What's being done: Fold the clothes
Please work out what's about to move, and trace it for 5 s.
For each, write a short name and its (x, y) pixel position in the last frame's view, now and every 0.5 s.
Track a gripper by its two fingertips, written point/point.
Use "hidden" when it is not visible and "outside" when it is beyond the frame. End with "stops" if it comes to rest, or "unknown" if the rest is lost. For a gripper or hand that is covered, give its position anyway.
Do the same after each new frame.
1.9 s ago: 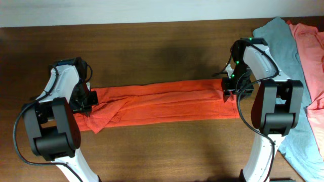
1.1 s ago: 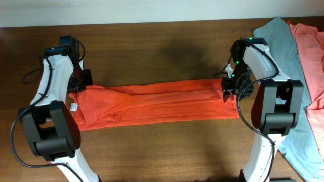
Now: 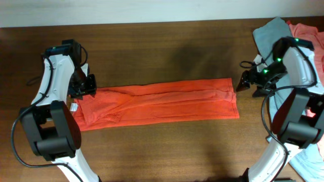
red T-shirt with white logo: (153, 105) (153, 105) (153, 105) (153, 105) (154, 105) (171, 103) (169, 104) (158, 105) (154, 105) stops
robot's right gripper: (236, 90)/(251, 95) (225, 98)/(237, 102) (226, 96)/(236, 100) (226, 97)/(234, 101) (223, 101)/(223, 101) (248, 96)/(249, 96) (232, 94)/(232, 94) (192, 95)/(192, 95) (179, 96)/(180, 96) (172, 98)/(174, 97) (165, 101)/(173, 97)

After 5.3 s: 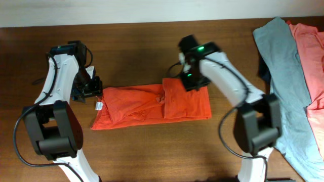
red T-shirt with white logo: (153, 104) (154, 104) (154, 104) (154, 104) (154, 104) (137, 103) (118, 102) (96, 99) (114, 100) (120, 101) (121, 101)
robot's left gripper: (87, 102)/(101, 99) (90, 107)/(107, 102) (96, 108)/(113, 104) (105, 109)/(118, 105) (96, 110)/(113, 106) (104, 109)/(113, 107) (99, 109)/(99, 108) (57, 92)/(58, 91) (101, 81)/(102, 81) (116, 82)/(117, 82) (124, 83)/(132, 84)
robot's right gripper: (186, 89)/(196, 86) (226, 89)/(237, 89) stops

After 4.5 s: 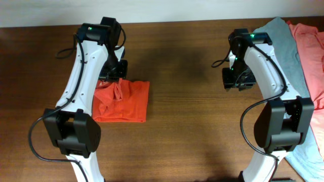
robot's left gripper: (116, 82)/(117, 82) (125, 84)/(134, 85) (122, 84)/(132, 86) (89, 75)/(100, 73) (95, 86)/(104, 85) (97, 95)/(105, 93) stops
robot's right gripper: (227, 90)/(239, 90) (227, 90)/(239, 90) (226, 90)/(238, 90) (181, 94)/(190, 91) (124, 102)/(135, 95) (111, 120)/(121, 113) (115, 119)/(126, 112) (146, 110)/(159, 105) (144, 102)/(157, 97) (128, 110)/(137, 104) (126, 111)/(134, 104)

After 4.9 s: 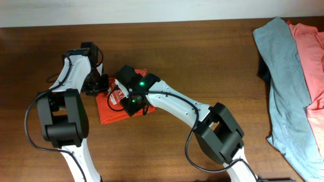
robot's right gripper: (126, 111)/(134, 105) (128, 112)/(136, 104) (129, 115)/(134, 105) (129, 113)/(133, 103) (127, 115)/(130, 102) (132, 112)/(132, 111) (148, 97)/(148, 97) (158, 94)/(162, 89) (158, 87)/(162, 84) (131, 74)/(132, 74) (137, 79)/(137, 79)

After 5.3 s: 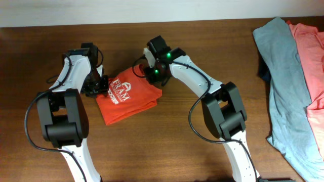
red T-shirt with white logo: (128, 94) (126, 96) (126, 97) (126, 97) (124, 99) (104, 98) (70, 94) (65, 94) stops
robot's left gripper: (97, 97)/(106, 95) (99, 107)/(103, 107) (97, 69)/(114, 70) (110, 82)/(124, 85) (121, 88)/(121, 88) (91, 87)/(92, 87) (58, 90)/(59, 90) (42, 98)/(55, 91) (40, 64)/(57, 60) (79, 66)/(105, 67) (62, 71)/(95, 75)
robot's right gripper: (147, 80)/(150, 79) (179, 89)/(183, 88) (213, 78)/(217, 78) (214, 80)/(218, 80) (214, 80)/(218, 80) (216, 81)/(220, 80) (216, 81)/(220, 80) (216, 81)/(220, 80) (213, 73)/(217, 72) (220, 64)/(246, 64) (238, 77)/(270, 74)

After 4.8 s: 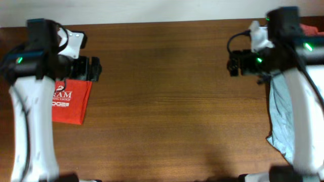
robot's left gripper: (72, 67)/(100, 70) (67, 104)/(100, 109) (76, 135)/(107, 139) (77, 135)/(107, 139) (77, 135)/(107, 140) (77, 135)/(107, 140) (77, 135)/(107, 140) (77, 135)/(107, 140) (74, 130)/(105, 135) (75, 124)/(107, 129) (79, 114)/(109, 118)
robot's right gripper: (228, 67)/(256, 66) (242, 118)/(275, 115) (243, 147)/(276, 143) (245, 135)/(279, 131) (226, 123)/(254, 116) (218, 114)/(243, 106) stops

